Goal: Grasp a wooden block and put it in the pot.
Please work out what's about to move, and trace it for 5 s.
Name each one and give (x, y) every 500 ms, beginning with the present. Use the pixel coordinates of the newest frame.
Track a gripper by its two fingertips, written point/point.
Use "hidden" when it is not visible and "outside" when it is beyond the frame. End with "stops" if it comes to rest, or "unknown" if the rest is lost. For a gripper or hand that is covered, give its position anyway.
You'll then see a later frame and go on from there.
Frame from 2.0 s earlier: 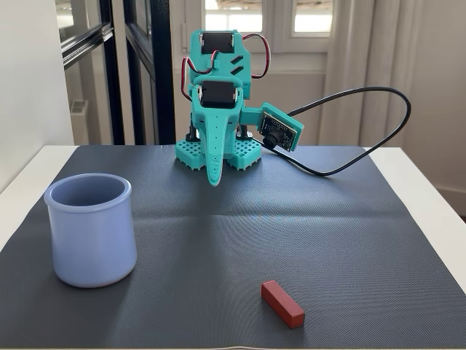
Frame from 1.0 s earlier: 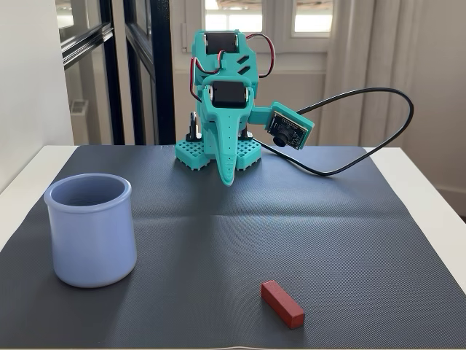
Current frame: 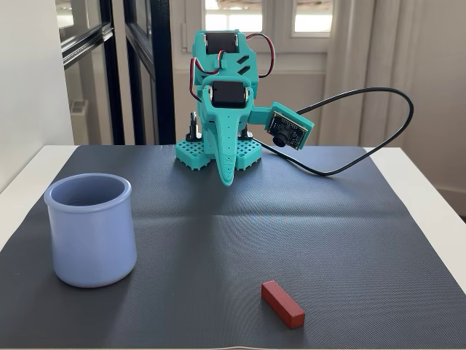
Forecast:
red wooden block: (282, 304) (282, 304) (282, 304) (282, 304) (282, 304) (282, 304) (282, 304) (282, 304) (284, 305) (290, 303) (290, 289)
gripper: (228, 182)/(228, 182) (228, 182)/(228, 182) (228, 172)/(228, 172) (261, 170)/(261, 170) (306, 212)/(306, 212) (307, 260)/(306, 260) (258, 275)/(254, 275) (295, 292)/(279, 293) (299, 300)/(281, 302) (297, 306)/(280, 308) (295, 308)/(287, 309)

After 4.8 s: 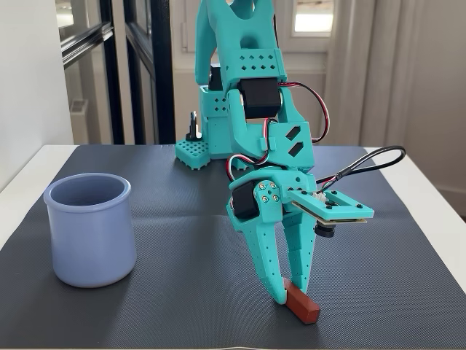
red wooden block: (299, 301) (277, 271) (196, 198) (113, 166) (93, 175) (75, 199) hidden hidden hidden hidden hidden
gripper: (296, 308)/(288, 309) (275, 275)/(266, 275) (193, 202)/(183, 199) (107, 169)/(100, 164) (87, 178)/(80, 174) (83, 178)/(74, 173) (90, 178)/(90, 177) (161, 139)/(160, 138) (209, 180)/(209, 180) (214, 184)/(214, 183) (214, 183)/(214, 183)

